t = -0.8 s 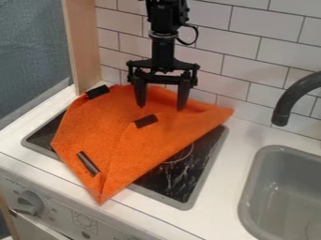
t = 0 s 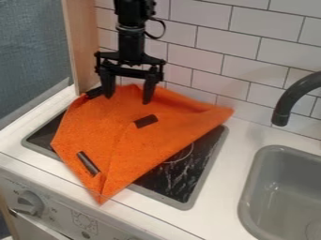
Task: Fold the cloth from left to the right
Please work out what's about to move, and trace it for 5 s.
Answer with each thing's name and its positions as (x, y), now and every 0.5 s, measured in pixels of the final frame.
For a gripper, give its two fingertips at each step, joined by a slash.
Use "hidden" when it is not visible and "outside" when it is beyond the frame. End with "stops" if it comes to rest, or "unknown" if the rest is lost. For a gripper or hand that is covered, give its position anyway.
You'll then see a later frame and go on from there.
orange cloth: (128, 132) (128, 132) (128, 132) (128, 132) (127, 131) (125, 130) (124, 130) (125, 130) (129, 132) (133, 135) (136, 137)
black robot gripper: (109, 98)/(145, 104) (94, 89)/(127, 98) (73, 85)/(103, 95) (71, 92)/(100, 100) (75, 96)/(93, 102) (79, 100)/(88, 104) (81, 100)/(89, 104) (84, 100)/(91, 105) (98, 111)/(105, 116) (113, 122)/(120, 127) (122, 132)/(131, 139)

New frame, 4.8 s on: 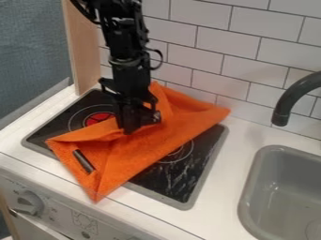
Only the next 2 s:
black robot gripper: (121, 129)/(128, 134) (122, 137)/(136, 147) (123, 144)/(143, 159) (125, 137)/(152, 155) (126, 116)/(155, 131)

